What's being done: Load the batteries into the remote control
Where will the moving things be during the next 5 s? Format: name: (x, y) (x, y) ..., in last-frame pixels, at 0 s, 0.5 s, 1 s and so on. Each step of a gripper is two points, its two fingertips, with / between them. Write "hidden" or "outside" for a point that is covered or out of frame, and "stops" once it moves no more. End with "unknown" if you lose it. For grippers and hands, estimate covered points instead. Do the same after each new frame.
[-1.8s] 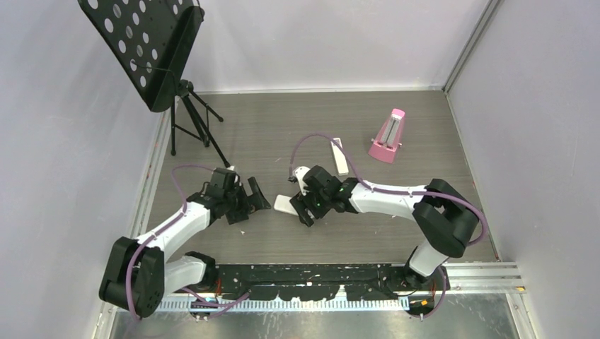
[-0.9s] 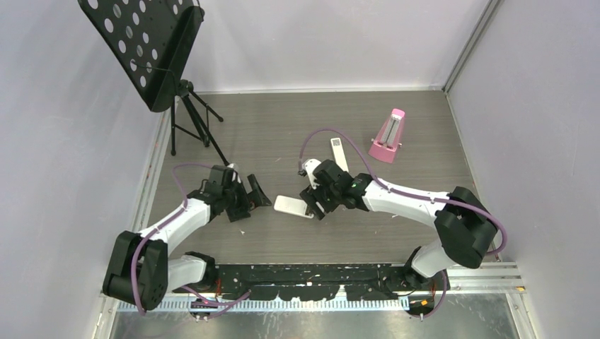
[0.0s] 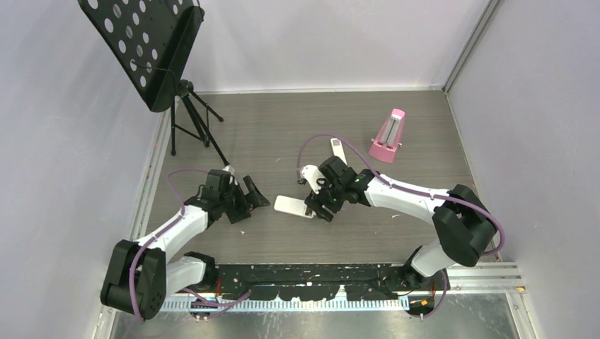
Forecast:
robot's left gripper: (250, 214)/(268, 202) (250, 212)/(268, 200) (250, 212)/(268, 201) (249, 212)/(268, 201) (263, 203)/(277, 193) (291, 202)/(304, 194) (303, 204)/(311, 199) (309, 204)/(309, 203) (309, 203)/(309, 202) (303, 192)/(304, 192) (303, 189)/(303, 188)
robot's right gripper: (319, 216)/(327, 200) (318, 220)/(325, 204) (316, 218)/(322, 202) (315, 218)/(319, 205) (312, 209)/(317, 196) (307, 213)/(311, 199) (306, 214)/(310, 200) (305, 214)/(309, 200) (305, 217)/(314, 196) (306, 190)/(319, 191) (306, 183)/(309, 189)

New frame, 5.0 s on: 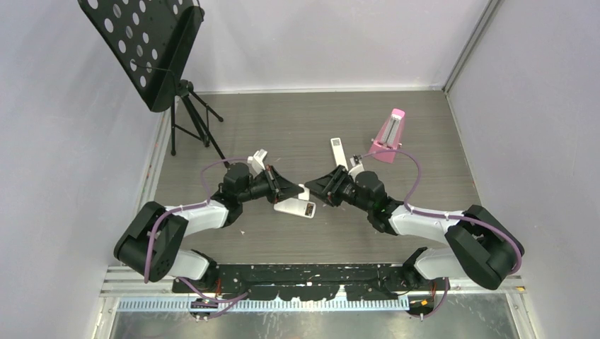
small white battery cover: (304, 193) (304, 184) (307, 185) (312, 193) (315, 203) stops
robot's left gripper: (303, 189)/(303, 189) (303, 180)/(303, 180) (301, 188)/(304, 177) (261, 198)/(279, 186) (274, 203)/(282, 198) (274, 213)/(279, 210) stops
robot's right gripper: (306, 184)/(310, 190) (305, 179)/(306, 182) (307, 179)/(307, 179) (314, 192)/(315, 192) (315, 199)/(315, 199) stops

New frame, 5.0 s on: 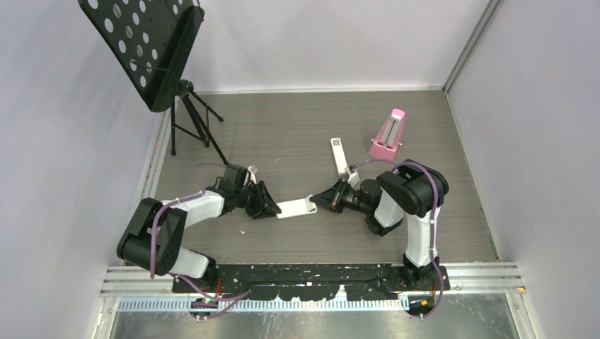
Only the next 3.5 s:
robot's left gripper: (275, 214)/(280, 210) (275, 214)/(281, 210) (275, 214)/(282, 210) (275, 213)/(282, 209) (276, 213)/(282, 209) (278, 213)/(282, 210) (266, 199)/(280, 192) (233, 195)/(258, 184)
robot's right gripper: (311, 198)/(311, 198) (312, 200)/(314, 202) (314, 201)/(320, 204) (316, 202)/(319, 204) (314, 204)/(316, 204) (313, 202)/(314, 202) (315, 191)/(324, 191) (362, 166)/(383, 171)

